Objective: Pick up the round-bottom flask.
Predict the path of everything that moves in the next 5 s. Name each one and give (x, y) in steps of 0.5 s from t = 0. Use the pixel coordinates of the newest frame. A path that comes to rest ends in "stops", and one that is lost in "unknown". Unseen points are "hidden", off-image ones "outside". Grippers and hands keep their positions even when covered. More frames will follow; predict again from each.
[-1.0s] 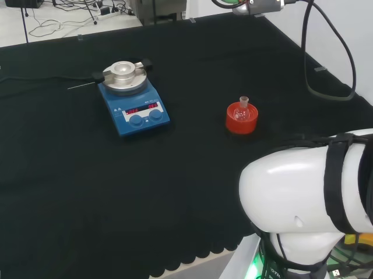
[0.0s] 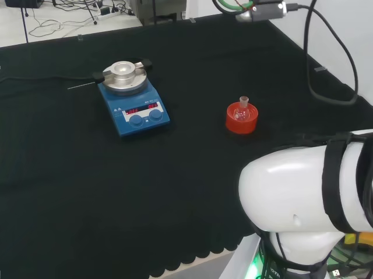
robot's hand: outside outside (240, 19) (244, 41) (242, 69) (243, 76) (243, 93) (242, 97) (244, 100) stops

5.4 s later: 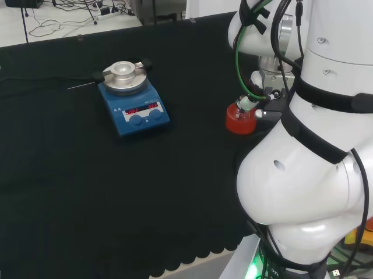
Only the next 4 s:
small clear round-bottom flask: (242, 110) (242, 110) (242, 110) (242, 110) (242, 110) (241, 110) (240, 109) (240, 103) (236, 91)
robot's hand: (244, 102) (251, 103) (248, 101) (239, 98) (237, 100) (237, 101) (240, 102) (240, 96) (237, 84)

